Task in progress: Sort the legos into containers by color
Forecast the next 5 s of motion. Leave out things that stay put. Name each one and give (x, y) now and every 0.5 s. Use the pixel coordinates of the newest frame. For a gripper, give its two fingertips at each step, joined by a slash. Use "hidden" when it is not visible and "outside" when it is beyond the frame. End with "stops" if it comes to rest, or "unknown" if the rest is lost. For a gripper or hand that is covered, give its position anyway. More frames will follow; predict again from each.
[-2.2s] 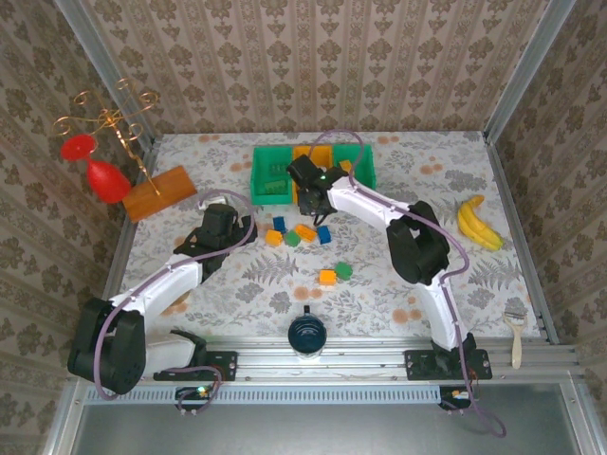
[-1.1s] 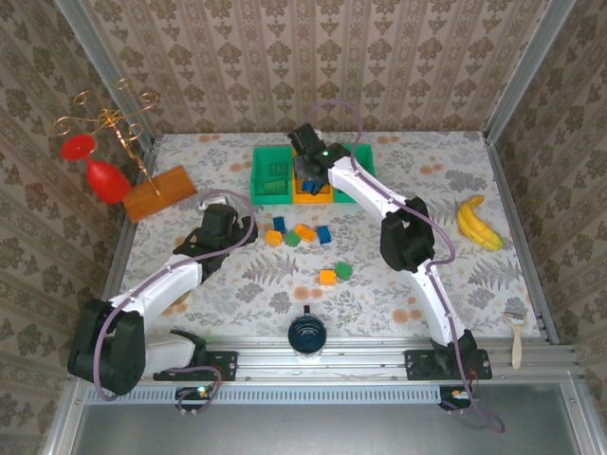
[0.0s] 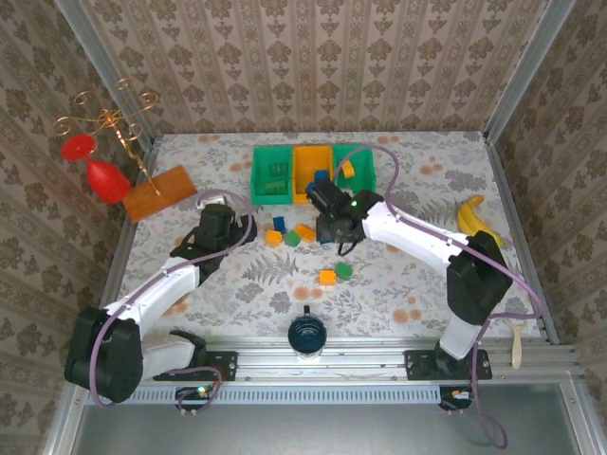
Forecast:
orange square lego brick: (327, 277) (327, 277) hidden hidden hidden hidden hidden hidden hidden hidden (346, 187)
green square lego brick: (343, 271) hidden hidden hidden hidden hidden hidden hidden (339, 260) stops
robot's right gripper: (326, 233)/(346, 233) (321, 275)/(344, 276) (320, 283)/(344, 283) (316, 278)/(339, 278) (314, 275)/(334, 274) (315, 277)/(331, 277) (314, 270)/(328, 269) (332, 220)/(346, 220) (343, 180)/(356, 182) (349, 175)/(362, 176) (348, 175)/(363, 176)

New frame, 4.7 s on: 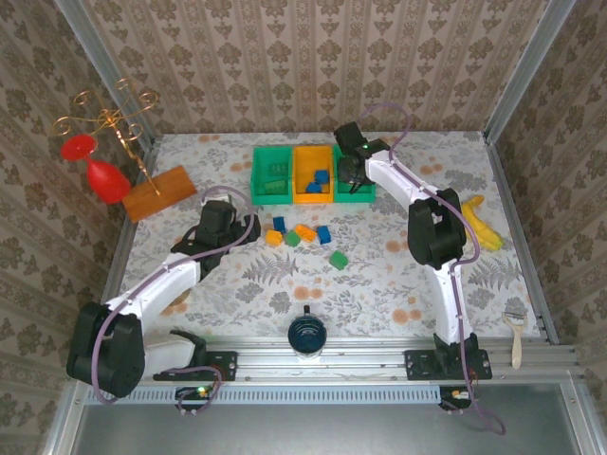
robot's left gripper: (219, 227)/(251, 221) (228, 226)/(261, 225) (256, 224)/(287, 231) (281, 228)/(302, 237) (288, 230)/(305, 238) (286, 236)/(300, 243) (293, 242)/(303, 248) (291, 240)/(306, 248) (292, 242)/(307, 250) (295, 243)/(304, 248) (283, 218)/(292, 221)
robot's right gripper: (349, 176)/(362, 177) (346, 174)/(363, 175) (349, 177)/(369, 180) (361, 192)/(389, 198) (369, 200)/(402, 210) stops

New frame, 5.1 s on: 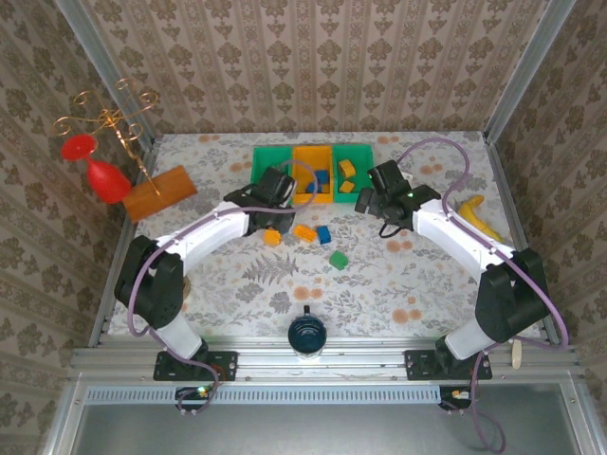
robot's left gripper: (277, 213)/(287, 217) (266, 179)/(276, 181) (259, 165)/(272, 168) (258, 160)/(276, 164) (237, 168)/(270, 173) (219, 193)/(254, 194) (216, 204)/(250, 202) (215, 204)/(249, 201) (215, 204)/(249, 202) (213, 207)/(247, 204) (212, 210)/(246, 207)
robot's right gripper: (367, 203)/(400, 214) (346, 215)/(380, 221) (335, 226)/(368, 230) (330, 233)/(357, 235) (324, 233)/(346, 234) (320, 241)/(341, 241) (320, 241)/(338, 241) (321, 236)/(334, 236) (324, 234)/(334, 234) (322, 214)/(332, 214) (309, 178)/(319, 177)

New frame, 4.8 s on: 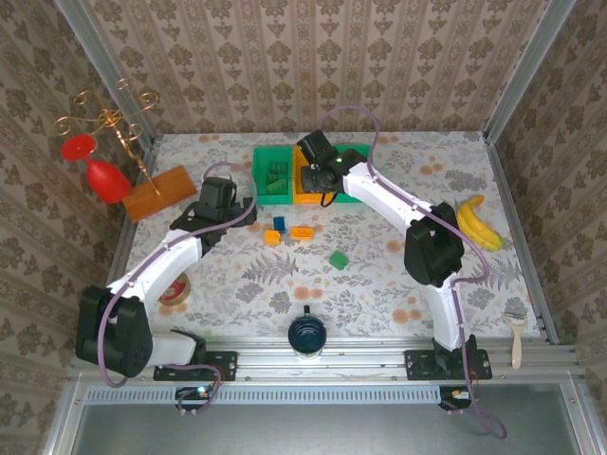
robot's left gripper: (212, 209)/(246, 205) (212, 215)/(246, 211) (215, 217)/(248, 213) (215, 223)/(248, 219) (211, 228)/(244, 221) (208, 233)/(240, 223) (204, 236)/(236, 225) (203, 237)/(234, 225) stops
robot's right gripper: (311, 182)/(321, 182) (307, 174)/(317, 173) (306, 170)/(321, 168) (301, 179)/(320, 176) (286, 207)/(306, 202) (265, 230)/(285, 220) (262, 233)/(280, 221) (261, 237)/(275, 226) (262, 241)/(274, 231) (261, 246)/(272, 237) (261, 254)/(274, 242)

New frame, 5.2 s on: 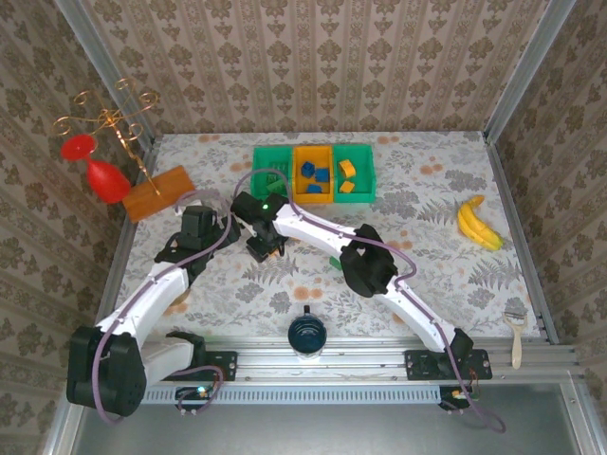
orange square lego brick: (271, 248) (271, 248) hidden hidden hidden hidden (358, 181) stops
robot's left gripper: (198, 237)/(229, 224) (195, 239)/(226, 225) (189, 239)/(219, 224) (189, 240)/(219, 225) (193, 240)/(223, 225) (202, 241)/(232, 229) (224, 227)/(256, 224) (272, 209)/(300, 222) (290, 218)/(309, 240) (296, 220)/(310, 243) (298, 221)/(310, 243)
robot's right gripper: (262, 255)/(274, 245) (266, 253)/(273, 247) (276, 237)/(285, 231) (329, 193)/(339, 191) (347, 170)/(357, 170) (351, 172)/(363, 171) (354, 181)/(371, 180) (371, 189)/(396, 193) (384, 201)/(419, 211) stops

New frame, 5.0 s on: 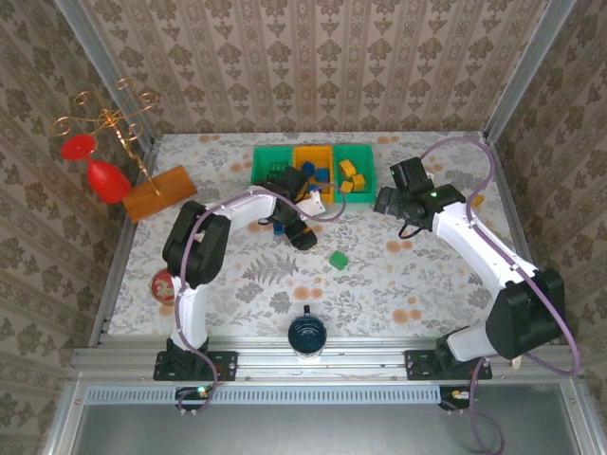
long orange lego brick: (302, 233) (303, 232) (305, 231) (305, 214) (294, 202) (312, 185) (330, 167) (344, 154) hidden (348, 178) (348, 178)
robot's left gripper: (298, 222)/(310, 243) (296, 230)/(304, 244) (300, 235)/(303, 243) (299, 217)/(304, 224) (288, 204)/(295, 210) (293, 176)/(301, 180) (324, 158)/(332, 161) (341, 164)/(349, 167) (343, 162)/(356, 167) (333, 154)/(350, 161) (268, 165)/(302, 172)
robot's right gripper: (387, 204)/(421, 215) (387, 203)/(421, 215) (386, 202)/(420, 214) (389, 203)/(424, 215) (390, 203)/(424, 215) (390, 203)/(424, 216) (390, 203)/(424, 216) (391, 202)/(425, 215) (392, 205)/(426, 217) (388, 206)/(422, 217) (348, 207)/(384, 210)

